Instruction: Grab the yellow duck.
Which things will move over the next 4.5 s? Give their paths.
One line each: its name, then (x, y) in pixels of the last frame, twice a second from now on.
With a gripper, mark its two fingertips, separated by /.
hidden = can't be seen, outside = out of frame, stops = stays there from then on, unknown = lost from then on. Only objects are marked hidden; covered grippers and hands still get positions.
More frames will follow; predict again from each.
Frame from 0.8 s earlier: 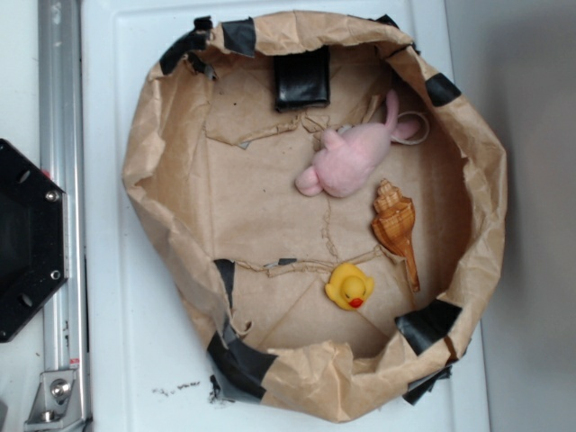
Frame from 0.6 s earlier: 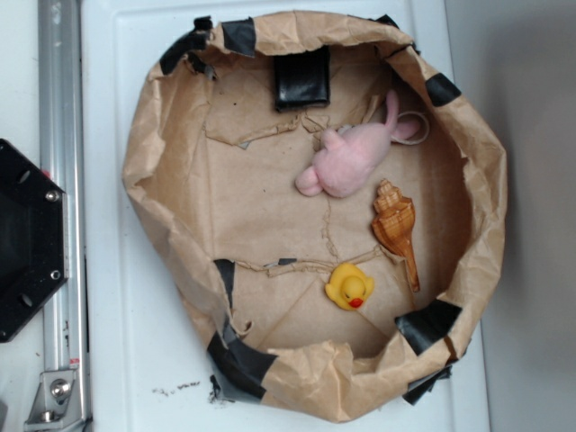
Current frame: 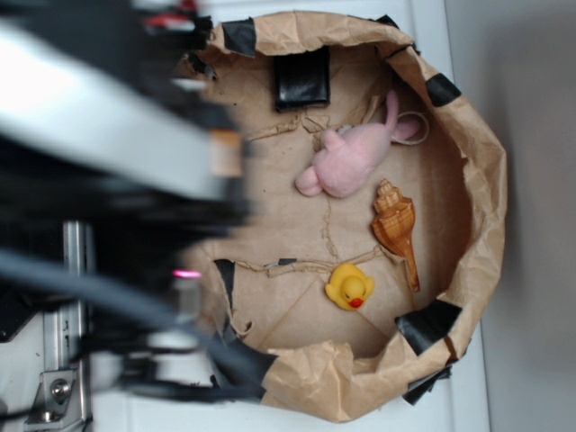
brown spiral seashell: (396, 229) (396, 229) (396, 229) (396, 229) (396, 229) (398, 230) (403, 233) (408, 235) stops
black robot gripper: (176, 112)/(176, 220) (347, 147)/(347, 245) (351, 162)/(348, 253) (355, 177)/(349, 261) (354, 192)/(347, 274) (360, 201)/(353, 280) (351, 234)/(346, 297) (341, 265)/(337, 311) (345, 260)/(341, 303) (286, 185)/(276, 232)

